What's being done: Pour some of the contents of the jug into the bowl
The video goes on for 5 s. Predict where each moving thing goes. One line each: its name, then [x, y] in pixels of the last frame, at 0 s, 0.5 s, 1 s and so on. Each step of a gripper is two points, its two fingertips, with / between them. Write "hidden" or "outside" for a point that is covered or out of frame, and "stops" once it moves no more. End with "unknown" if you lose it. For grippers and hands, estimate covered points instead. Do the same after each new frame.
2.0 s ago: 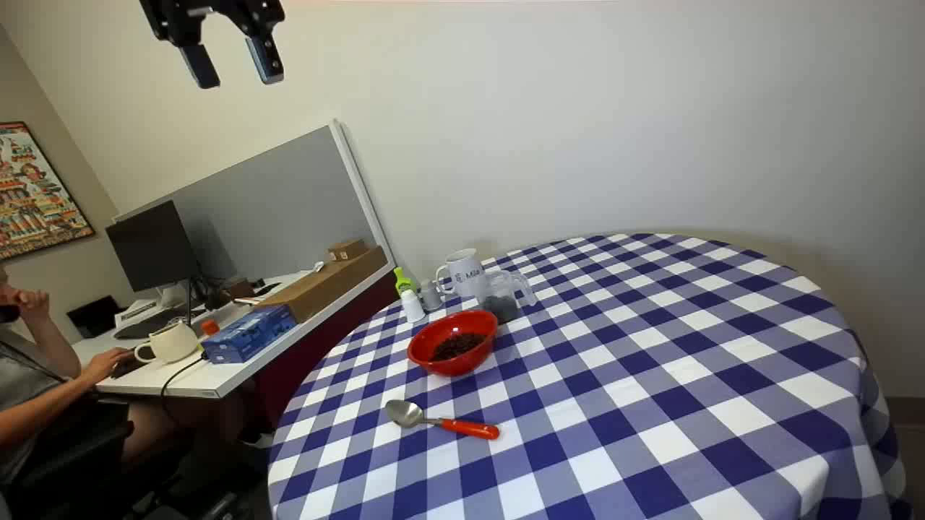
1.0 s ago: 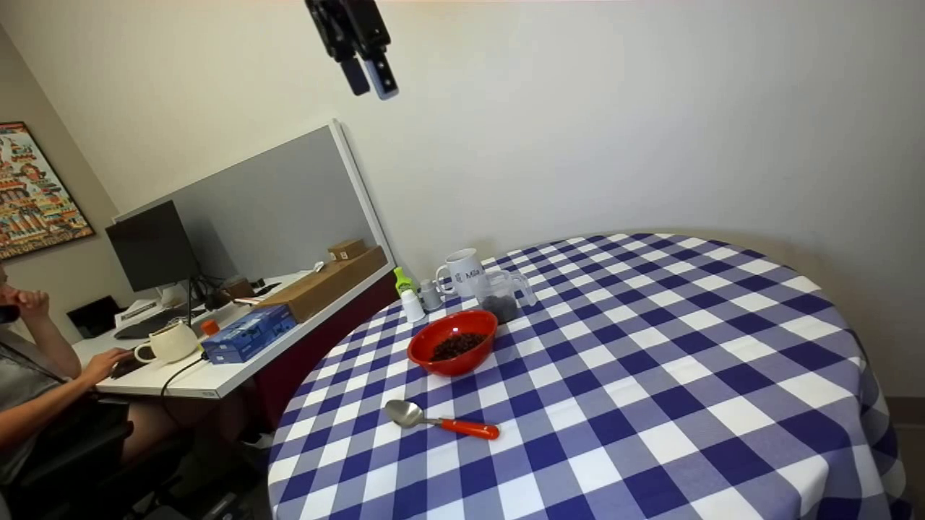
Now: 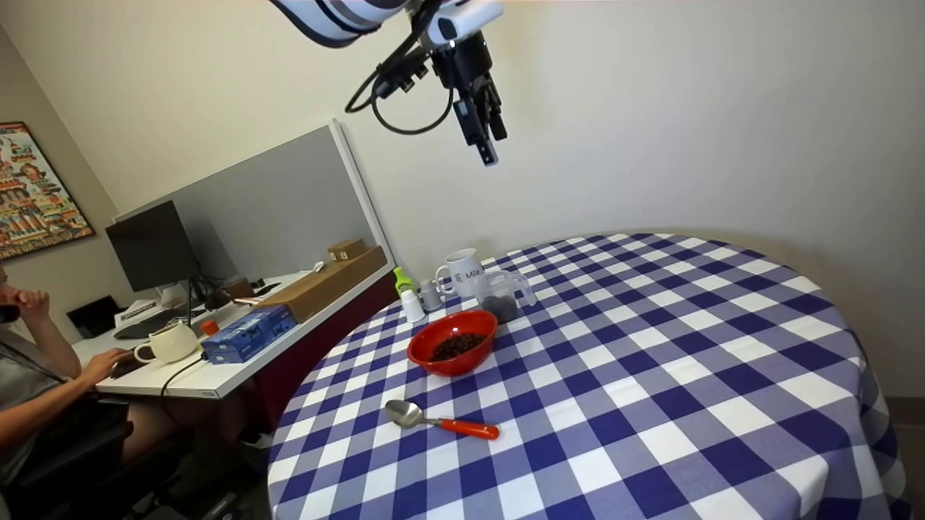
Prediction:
clear plastic measuring jug: [502, 296] [502, 296] [502, 296] [502, 296] [502, 296] [502, 296] [502, 296] [504, 296] [510, 295] [518, 284] [524, 261]
gripper: [494, 165]/[503, 141] [505, 203]/[528, 171] [509, 244]/[537, 213] [514, 262]/[541, 234] [508, 278]/[533, 252] [502, 286]/[527, 261] [511, 296]/[530, 276] [520, 297]/[526, 290] [530, 297]/[536, 289] [544, 281]/[547, 274] [552, 241]/[553, 235]

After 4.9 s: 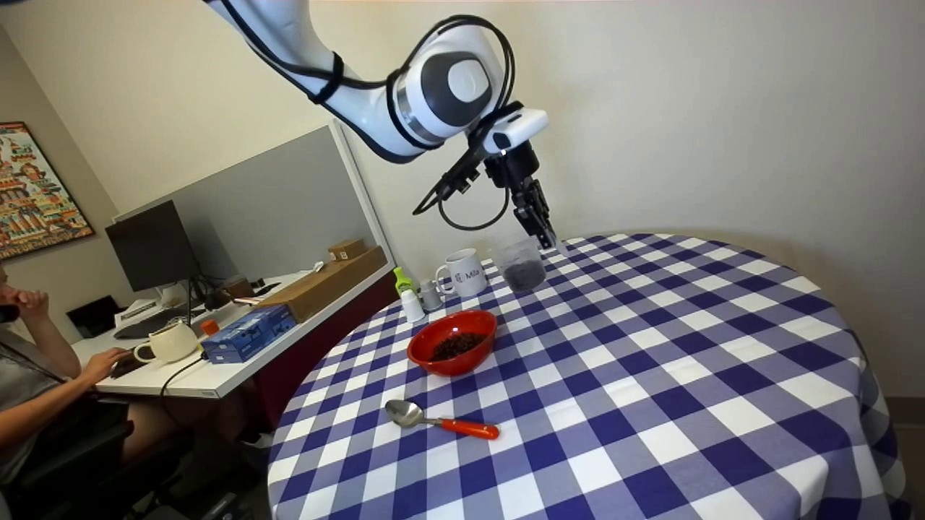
clear plastic measuring jug: [523, 264] [519, 255] [489, 249] [470, 247] [446, 261] [435, 261] [437, 245] [439, 229] [438, 213] [434, 199] [444, 204]
gripper: [551, 250]/[552, 243] [549, 235]/[548, 229] [506, 235]/[506, 227] [482, 209]/[482, 200] [445, 234]/[445, 225] [433, 236]/[433, 228] [446, 219]/[446, 211] [435, 195]/[433, 190] [428, 178]/[426, 174] [421, 162]/[418, 160] [431, 169]/[427, 167]

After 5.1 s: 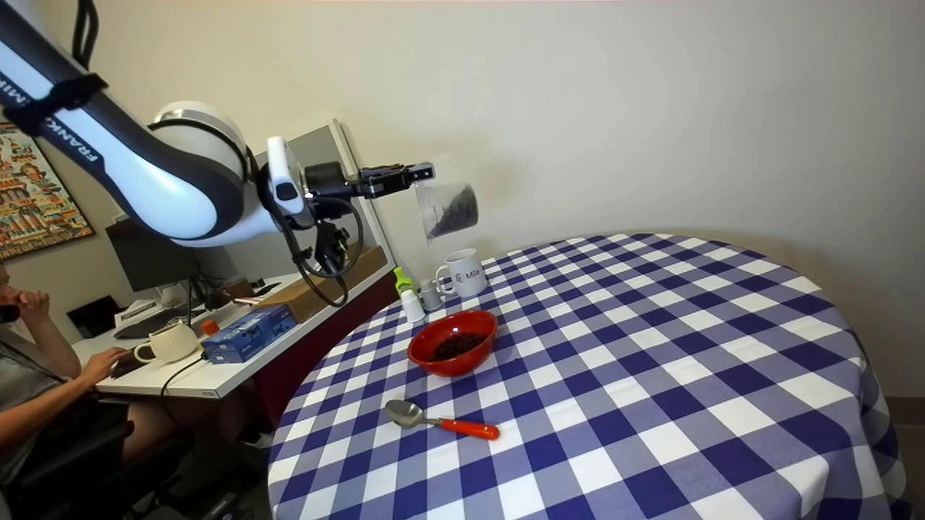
clear plastic measuring jug: [445, 205] [456, 216] [461, 214] [464, 219] [470, 237] [475, 256] [475, 269] [463, 265] [456, 259] [453, 257] [470, 269]
gripper: [432, 171]/[429, 169] [443, 182]/[440, 181] [447, 180]/[443, 179] [449, 186]/[444, 186] [456, 205]/[451, 204] [465, 228]/[459, 227] [458, 238]/[452, 237] [446, 232]/[441, 232] [438, 225]/[433, 225] [432, 224]/[426, 224] [448, 235]/[443, 235]

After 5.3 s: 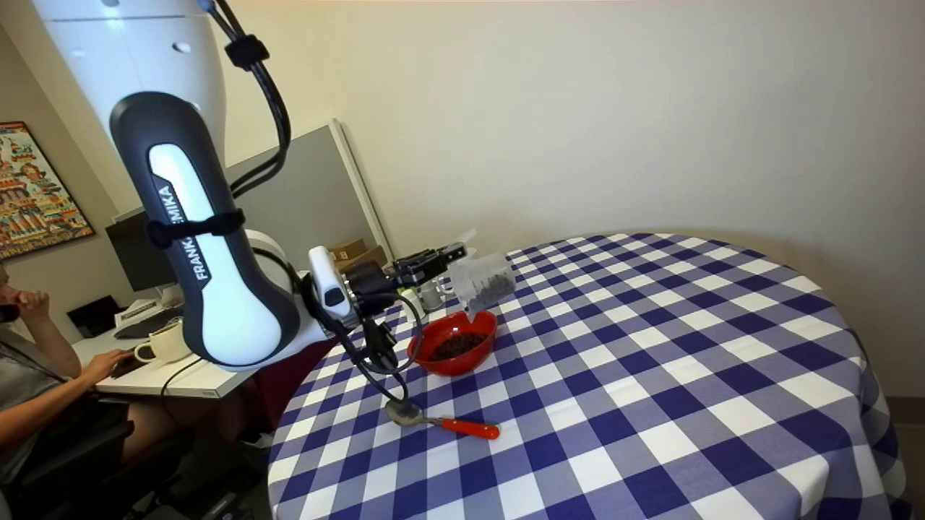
clear plastic measuring jug: [481, 277] [488, 298] [474, 283] [483, 236] [520, 236] [552, 268] [569, 298] [567, 315] [565, 329] stops
gripper: [462, 249]/[457, 248] [474, 264]/[470, 261] [478, 266]/[475, 259] [493, 211]/[493, 202] [554, 210]/[558, 199] [582, 262]/[589, 252] [613, 305]/[620, 294] [597, 337]/[605, 327] [593, 329]/[615, 300] [553, 243]/[565, 211] [437, 221]/[442, 200]

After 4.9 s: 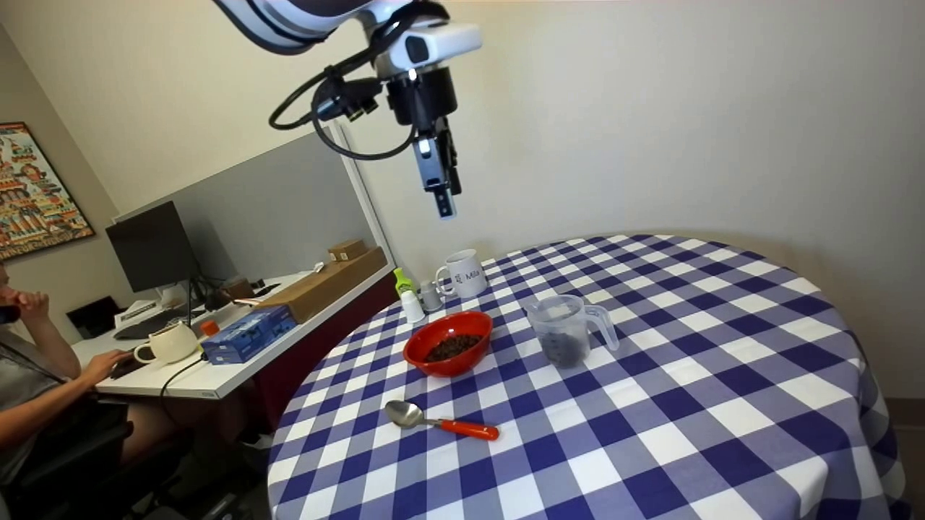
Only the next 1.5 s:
gripper: [453, 218]/[459, 196] [365, 222]/[364, 212] [372, 182]/[348, 191] [394, 147]/[352, 165]

